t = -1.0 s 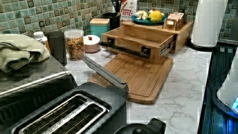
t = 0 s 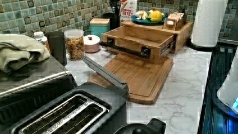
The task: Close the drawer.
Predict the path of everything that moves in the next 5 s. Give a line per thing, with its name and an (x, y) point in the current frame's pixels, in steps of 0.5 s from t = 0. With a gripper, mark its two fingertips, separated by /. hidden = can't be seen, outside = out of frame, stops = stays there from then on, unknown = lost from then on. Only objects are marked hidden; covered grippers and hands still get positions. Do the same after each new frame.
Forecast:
wooden drawer with black handle: (138, 43) (138, 43) (138, 43) (138, 43) (139, 43) (139, 42) (142, 40) (147, 36) (154, 32) stops
black robot gripper: (115, 16)/(118, 16) (112, 26)/(115, 27) (108, 41)/(111, 41) (112, 46)/(115, 46) (115, 51)/(118, 52) (118, 55)/(121, 55) (122, 52)/(124, 53) (129, 47)/(132, 48) (138, 41)/(141, 42) (140, 40)/(143, 40) (140, 39)/(143, 40)

